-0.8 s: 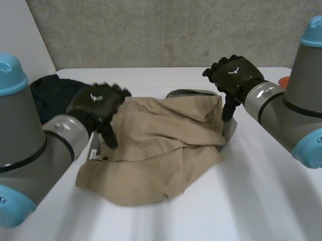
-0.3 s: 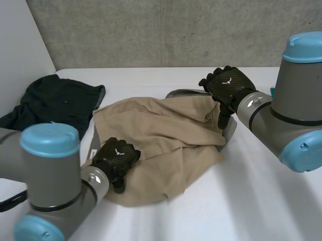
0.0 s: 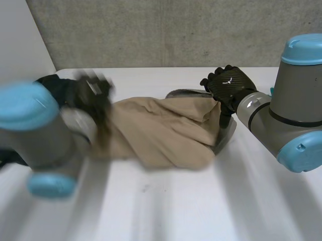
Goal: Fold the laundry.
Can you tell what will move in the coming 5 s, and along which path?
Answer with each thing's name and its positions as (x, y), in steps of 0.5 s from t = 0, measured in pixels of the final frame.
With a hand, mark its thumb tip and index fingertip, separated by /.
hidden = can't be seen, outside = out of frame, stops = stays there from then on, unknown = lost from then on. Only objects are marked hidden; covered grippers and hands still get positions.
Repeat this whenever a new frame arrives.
tan shorts: (152, 133) (43, 104) (48, 119) stops
gray towel: (191, 120) (191, 120) (191, 120) (187, 107) (183, 94) (182, 93) (184, 111) (186, 128) (187, 135) (185, 121) (182, 99)
left robot hand: (106, 122)/(111, 88) (24, 44)/(19, 24) (42, 88)/(47, 47) (82, 104)/(85, 65) (121, 120)/(123, 83) (145, 132)/(147, 94) (145, 136)/(151, 93) (144, 140)/(155, 93) (144, 148)/(162, 107) (142, 134)/(160, 105) (141, 103)/(151, 85)
right robot hand: (223, 127)/(201, 83) (219, 130)/(197, 87) (222, 123)/(202, 80) (211, 92)/(194, 59) (200, 61)/(186, 39) (202, 52)/(190, 32) (223, 75)/(212, 46) (244, 98)/(233, 61) (235, 117)/(228, 82) (228, 110)/(223, 83) (234, 88)/(229, 67)

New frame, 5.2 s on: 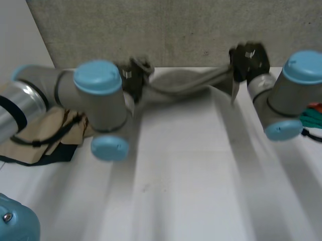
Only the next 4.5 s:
gray towel: (181, 89) (178, 127) (176, 128) (175, 120) (173, 113) (172, 108) (172, 108) (177, 99) (178, 76) (184, 80)
left robot hand: (140, 90)/(147, 76) (132, 174)/(150, 130) (137, 151)/(160, 120) (132, 147)/(150, 118) (127, 144)/(139, 115) (108, 136)/(116, 104) (101, 125)/(111, 99) (91, 97)/(101, 74) (74, 42)/(79, 25) (91, 36)/(95, 20)
right robot hand: (237, 79)/(232, 61) (228, 129)/(223, 103) (237, 113)/(226, 95) (237, 116)/(227, 98) (237, 119)/(227, 101) (240, 120)/(229, 103) (241, 123)/(230, 105) (257, 99)/(246, 80) (280, 46)/(270, 27) (270, 40)/(261, 21)

